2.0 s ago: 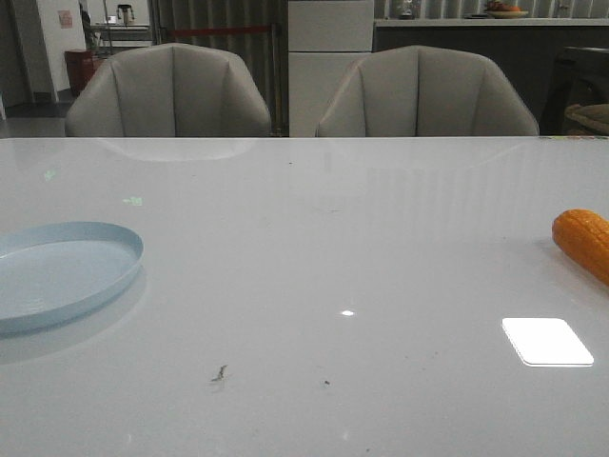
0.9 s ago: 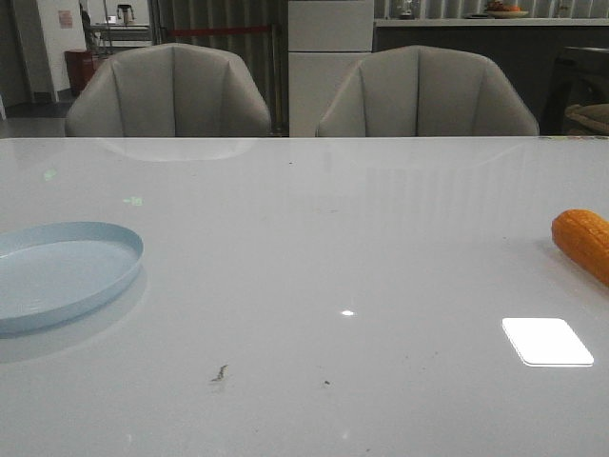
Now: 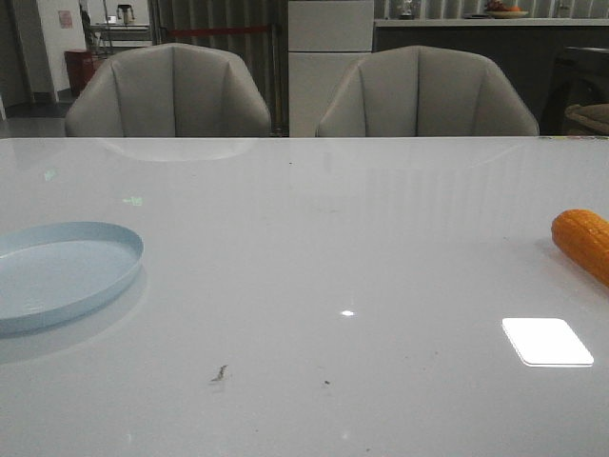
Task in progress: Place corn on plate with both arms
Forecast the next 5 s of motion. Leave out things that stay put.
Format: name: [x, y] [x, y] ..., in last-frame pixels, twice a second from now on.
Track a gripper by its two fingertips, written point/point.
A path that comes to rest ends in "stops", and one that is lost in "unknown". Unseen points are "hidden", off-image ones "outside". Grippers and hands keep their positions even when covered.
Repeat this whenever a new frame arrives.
light blue plate: [34, 276] [34, 276] [34, 276] [34, 276] [34, 276] [34, 276] [43, 277] [112, 240] [274, 223] [328, 286] [331, 289]
robot's left gripper: outside outside outside outside outside outside outside [18, 234]/[31, 231] [191, 213]/[202, 210] [238, 275]/[255, 272] [223, 184]/[254, 178]

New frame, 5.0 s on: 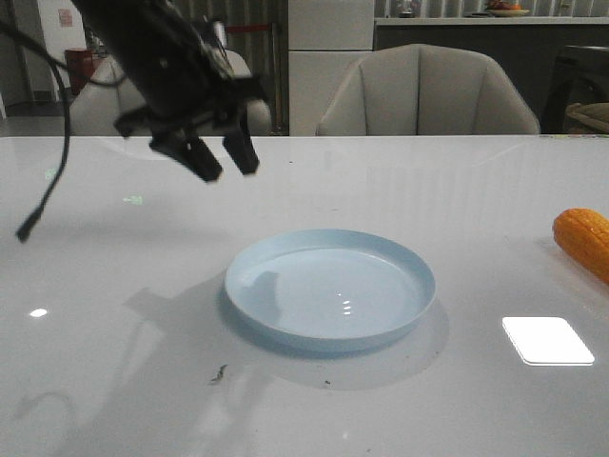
orange corn cob: [601, 250] [601, 250] [601, 250] [601, 250] [603, 250] [562, 237] [436, 203] [349, 251] [338, 275] [335, 274] [331, 273]
robot's left gripper: [221, 177]/[251, 171] [42, 13]/[78, 16] outside outside stops
robot's right gripper: outside outside outside outside [585, 250]/outside [578, 248]/outside [422, 160]/[460, 152] [310, 270]/[347, 250] [298, 289]/[342, 268] [295, 90]/[345, 79] outside

